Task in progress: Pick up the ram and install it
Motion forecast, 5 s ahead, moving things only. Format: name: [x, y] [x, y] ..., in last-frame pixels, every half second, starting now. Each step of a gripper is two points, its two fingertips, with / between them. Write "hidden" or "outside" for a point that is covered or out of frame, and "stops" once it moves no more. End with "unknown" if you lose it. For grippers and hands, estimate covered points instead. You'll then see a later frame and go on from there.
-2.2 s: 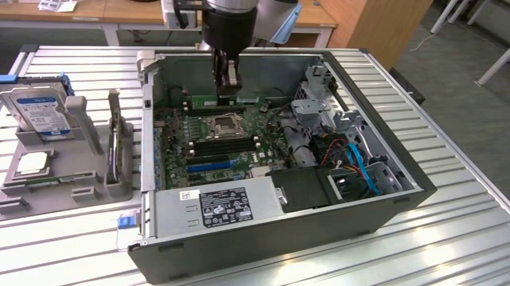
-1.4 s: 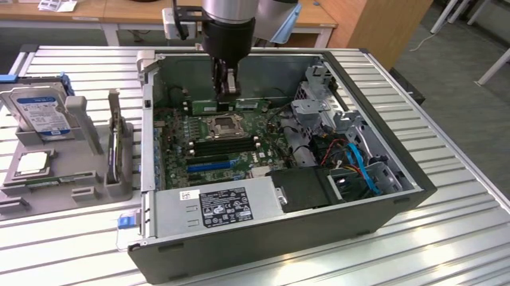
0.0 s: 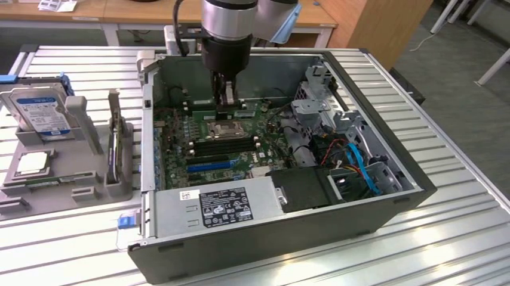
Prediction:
green RAM stick: [224, 115] [224, 118] [223, 122] [223, 125] [223, 128] [222, 132] [222, 134] stops
gripper: [219, 117]/[220, 118] [219, 120]/[219, 122] [219, 124]/[219, 125] [219, 127]/[219, 128] [218, 130]/[219, 131] [218, 133]/[218, 134] [218, 136]/[218, 137] stops

